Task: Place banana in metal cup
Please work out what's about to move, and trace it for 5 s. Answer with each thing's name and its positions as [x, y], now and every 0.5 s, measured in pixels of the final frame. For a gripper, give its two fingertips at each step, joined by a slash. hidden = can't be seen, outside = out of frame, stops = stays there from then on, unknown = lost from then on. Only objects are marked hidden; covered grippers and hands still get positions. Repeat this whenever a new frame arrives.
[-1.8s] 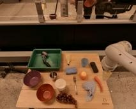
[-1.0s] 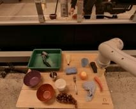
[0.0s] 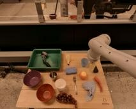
robot's right gripper: [90, 69]/[85, 56] [85, 67]/[80, 54] [81, 66]/[76, 53] [78, 65]/[74, 52] [76, 63]/[71, 52] [76, 63]/[71, 51] [75, 62]/[71, 51] [75, 61]/[71, 50] [75, 60]/[71, 50] [75, 60]/[71, 49] [74, 60]/[71, 49]

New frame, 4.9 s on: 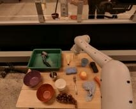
robot's right gripper: [74, 60]/[71, 49] [73, 60]/[71, 49] [73, 60]/[71, 50] [72, 60]/[71, 50] [73, 60]/[71, 50] [72, 60]/[71, 50] [72, 60]/[71, 50] [72, 60]/[71, 50] [72, 60]/[71, 50] [72, 60]/[71, 51] [71, 58]/[71, 52]

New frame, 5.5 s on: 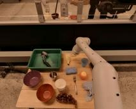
robot's right gripper: [72, 58]/[71, 52] [72, 58]/[71, 50] [72, 59]/[72, 49] [71, 59]/[71, 49] [71, 59]/[72, 49] [71, 59]/[72, 50] [71, 57]/[71, 52] [71, 56]/[71, 52] [71, 57]/[72, 50] [71, 57]/[72, 50] [71, 58]/[72, 49]

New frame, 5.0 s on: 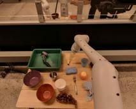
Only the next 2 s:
robot's right gripper: [71, 58]/[72, 49] [70, 59]/[71, 49] [71, 58]/[72, 50] [70, 57]/[72, 51] [70, 56]/[71, 52]

